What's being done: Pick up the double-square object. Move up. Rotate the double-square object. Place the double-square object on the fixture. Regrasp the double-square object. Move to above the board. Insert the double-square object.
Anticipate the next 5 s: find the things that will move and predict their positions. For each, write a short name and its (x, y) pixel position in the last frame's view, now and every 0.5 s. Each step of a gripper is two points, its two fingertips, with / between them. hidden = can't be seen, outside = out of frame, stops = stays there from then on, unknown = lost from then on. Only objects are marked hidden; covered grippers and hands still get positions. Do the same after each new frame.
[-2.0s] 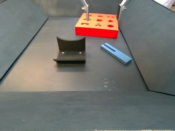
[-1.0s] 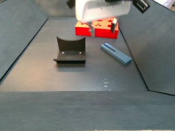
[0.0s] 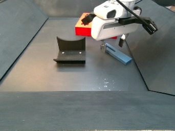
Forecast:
blue two-pronged double-square block: (116, 54) (115, 54) (114, 54) (114, 54) (114, 51) (114, 45) (114, 43) (115, 42) (113, 42) (111, 42) (110, 42)
gripper: (105, 51)/(119, 47) (106, 57)/(120, 52) (109, 55)/(116, 53) (109, 55)/(116, 53) (109, 52)/(115, 50) (110, 45)/(117, 43) (108, 43)/(116, 40) (107, 42)/(117, 41) (107, 41)/(117, 42) (107, 40)/(117, 43) (108, 40)/(116, 44)

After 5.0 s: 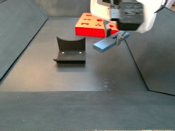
blue two-pronged double-square block: (110, 42) (112, 41) (113, 41) (113, 41) (113, 41) (114, 41) (114, 42) (115, 42) (113, 50) (111, 58) (110, 62)
gripper: (108, 40)/(116, 44) (109, 39)/(115, 44) (111, 39)/(113, 44) (112, 39)/(111, 44) (114, 40)/(110, 44) (115, 40)/(108, 43) (116, 41)/(107, 42) (117, 42)/(107, 42) (116, 50)/(106, 50) (114, 58)/(105, 58) (118, 60)/(99, 60)

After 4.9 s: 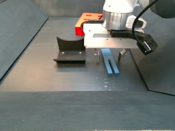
gripper: (118, 61)/(99, 61) (120, 53)/(99, 53) (122, 43)/(100, 43) (121, 41)/(102, 45) (119, 40)/(105, 47) (115, 39)/(108, 48) (112, 38)/(113, 49) (108, 38)/(117, 49) (105, 39)/(120, 49) (102, 40)/(123, 47) (101, 41)/(123, 45)

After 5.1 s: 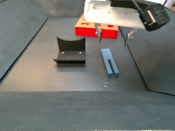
blue two-pronged double-square block: (110, 62) (110, 62) (110, 62) (110, 62) (111, 55) (112, 49) (113, 42) (111, 32) (109, 21) (98, 18) (87, 18)
gripper: (101, 42)/(123, 45) (101, 43)/(123, 44) (101, 51)/(122, 52) (100, 59)/(119, 59) (104, 61)/(113, 61) (105, 53)/(114, 53) (106, 42)/(116, 43) (108, 30)/(119, 30) (104, 19)/(115, 20) (91, 18)/(101, 20) (80, 18)/(90, 20)

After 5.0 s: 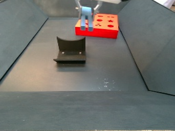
blue two-pronged double-square block: (87, 18) (75, 14) (71, 13) (70, 13) (71, 20) (72, 34) (71, 42) stops
gripper: (80, 18)/(90, 20) (71, 15)/(81, 17) (64, 13)/(75, 14) (65, 12)/(76, 12) (66, 17)/(76, 17) (67, 34)/(76, 33) (66, 43)/(75, 43) (61, 41)/(80, 41) (58, 28)/(79, 27) (55, 13)/(78, 12) outside

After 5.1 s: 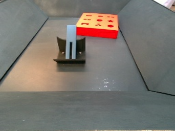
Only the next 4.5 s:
blue two-pronged double-square block: (71, 42) (71, 42) (71, 42) (71, 42) (71, 42) (71, 42) (71, 42) (71, 42) (70, 39) (65, 27)
gripper: outside outside outside outside outside outside (60, 15)/(81, 13) (62, 30)/(81, 28) (67, 37)/(76, 36) (62, 24)/(71, 23)

